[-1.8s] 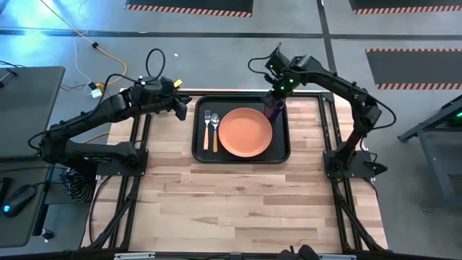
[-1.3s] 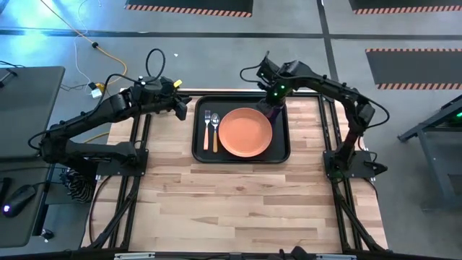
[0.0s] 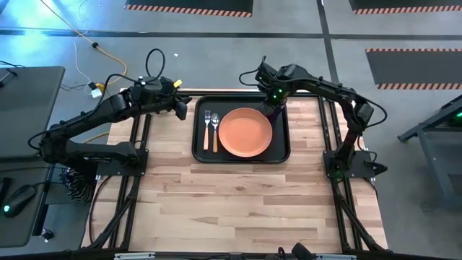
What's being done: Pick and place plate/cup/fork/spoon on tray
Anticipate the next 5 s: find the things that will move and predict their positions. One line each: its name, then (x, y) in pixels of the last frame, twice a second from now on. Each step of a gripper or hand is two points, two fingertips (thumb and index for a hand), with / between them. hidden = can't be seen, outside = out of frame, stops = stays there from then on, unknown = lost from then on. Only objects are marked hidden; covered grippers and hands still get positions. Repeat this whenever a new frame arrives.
robot's right gripper: (270, 105)/(271, 105) (270, 102)/(270, 101) (269, 104)/(270, 104) (269, 104)/(270, 103) (270, 103)/(270, 103) (270, 104)/(270, 103) (271, 103)/(271, 103) (270, 103)/(271, 103) (269, 104)/(270, 104) (268, 105)/(271, 102) (268, 100)/(272, 95)

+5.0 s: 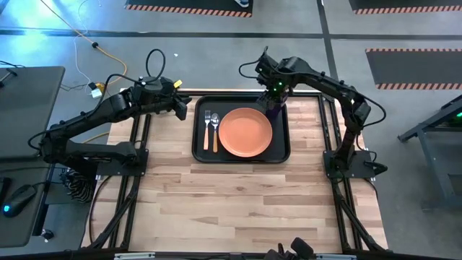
robot's right gripper: (268, 100)/(272, 95) (254, 94)/(258, 90) (258, 115)/(260, 109) (281, 132)/(281, 127) (287, 141)/(287, 135) (285, 150)/(285, 144) (285, 147)/(286, 141) (289, 145)/(290, 139) stops

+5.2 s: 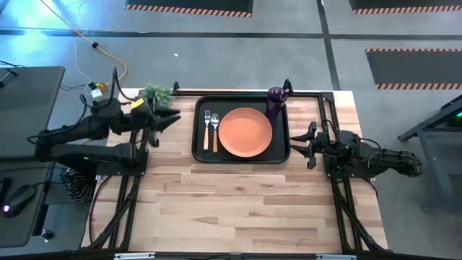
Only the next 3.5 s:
human hand: outside outside outside outside outside (0, 216)/(6, 206) (1, 207)/(16, 193) (1, 207)/(17, 194)
robot's left gripper: (180, 109)/(181, 113) (178, 129)/(178, 133) (175, 133)/(175, 137) (183, 141)/(183, 144) stops

